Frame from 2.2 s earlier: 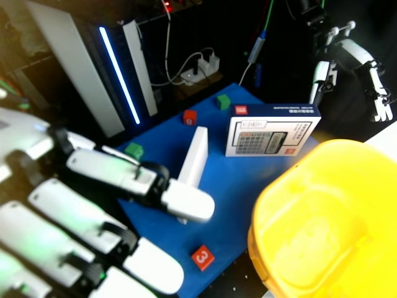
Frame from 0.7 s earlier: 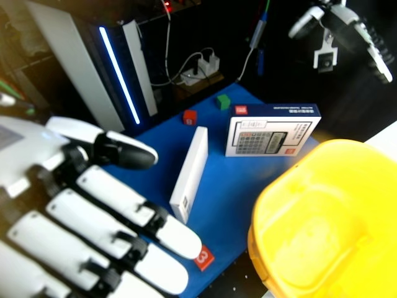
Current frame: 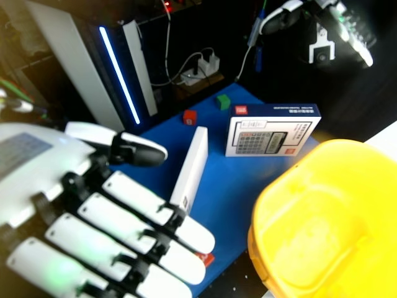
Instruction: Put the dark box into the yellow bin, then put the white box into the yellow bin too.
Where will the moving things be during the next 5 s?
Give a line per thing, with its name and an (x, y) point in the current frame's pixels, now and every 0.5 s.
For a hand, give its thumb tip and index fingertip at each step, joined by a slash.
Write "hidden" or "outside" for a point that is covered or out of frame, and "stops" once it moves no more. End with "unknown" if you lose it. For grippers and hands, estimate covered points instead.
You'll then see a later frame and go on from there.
dark blue and white calculator box: (272, 130) (272, 130) (272, 130) (272, 130) (272, 130) (273, 130) (274, 129) (275, 125) (275, 113) (282, 98) (296, 82)
left robot hand: (165, 155)/(212, 245) (164, 159)/(209, 247) (166, 160)/(211, 245) (165, 156)/(208, 246) (165, 154)/(209, 244) (164, 155)/(208, 242) (163, 155)/(206, 242) (163, 155)/(205, 241) (166, 154)/(211, 237) (170, 152)/(218, 233) (178, 149)/(229, 224)
right robot hand: (262, 31)/(361, 52) (245, 59)/(320, 76) (243, 86)/(297, 118) (235, 86)/(284, 126) (229, 90)/(274, 138) (232, 95)/(271, 140) (242, 100)/(262, 133) (249, 102)/(254, 126) (251, 89)/(256, 115) (263, 67)/(268, 94) (283, 38)/(292, 67)

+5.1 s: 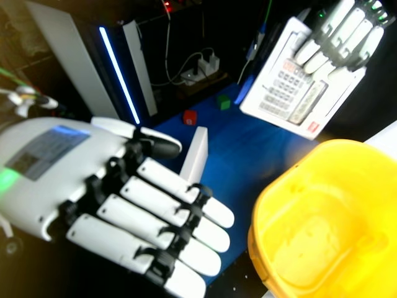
dark blue and white calculator box: (299, 78) (331, 74) (363, 70) (338, 101) (334, 153) (333, 230) (331, 250) stops
left robot hand: (179, 148)/(231, 222) (186, 148)/(241, 217) (192, 147)/(251, 212) (207, 135)/(272, 191) (208, 133)/(273, 186) (208, 131)/(274, 180) (195, 125)/(258, 162) (184, 124)/(245, 150) (181, 131)/(241, 154) (178, 138)/(238, 157) (179, 151)/(229, 164)
right robot hand: (287, 32)/(297, 61) outside outside (332, 56)/(346, 86) (319, 91)/(378, 96) (308, 108)/(396, 105) (308, 103)/(396, 100) (305, 102)/(390, 102) (298, 107)/(377, 116) (290, 111)/(363, 130) (282, 115)/(350, 139)

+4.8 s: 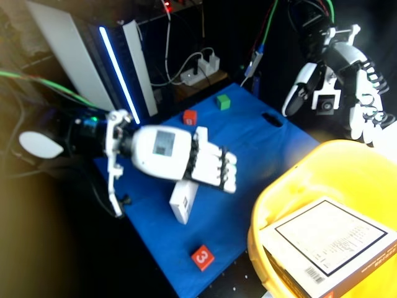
dark blue and white calculator box: (329, 248) (329, 248) (331, 244) (332, 236) (312, 235) stops
slim white box: (190, 174) (190, 176) (195, 172) (208, 157) (212, 153) (217, 141) (223, 132) (231, 128) (239, 126) (247, 127) (272, 168)
yellow plastic bin: (335, 226) (335, 226) (335, 223) (334, 218) (324, 220) stops
left robot hand: (177, 143)/(236, 159) (182, 156)/(221, 166) (190, 151)/(221, 159) (203, 136)/(234, 142) (208, 132)/(239, 137) (212, 120)/(244, 125) (216, 109)/(252, 114) (223, 99)/(265, 105) (227, 95)/(283, 98) (230, 99)/(307, 96) (246, 129)/(361, 119)
right robot hand: (285, 114)/(355, 138) (279, 115)/(347, 142) (279, 116)/(344, 141) (283, 115)/(349, 136) (294, 114)/(380, 142) (308, 100)/(390, 104) (308, 92)/(385, 90) (286, 93)/(354, 115) (273, 93)/(335, 129) outside (231, 78)/(292, 102)

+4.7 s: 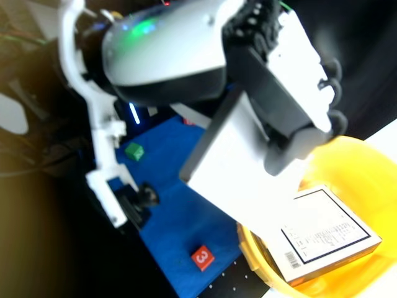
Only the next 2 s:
slim white box: (254, 143) (284, 185) (291, 193) (297, 200) (304, 208)
left robot hand: (233, 118)/(310, 112) (254, 137)/(395, 124) (241, 120)/(381, 106) (227, 103)/(367, 89) (214, 87)/(354, 71)
right robot hand: outside (231, 78)/(292, 102) (242, 70)/(307, 96) (253, 63)/(323, 90) (264, 56)/(338, 84)

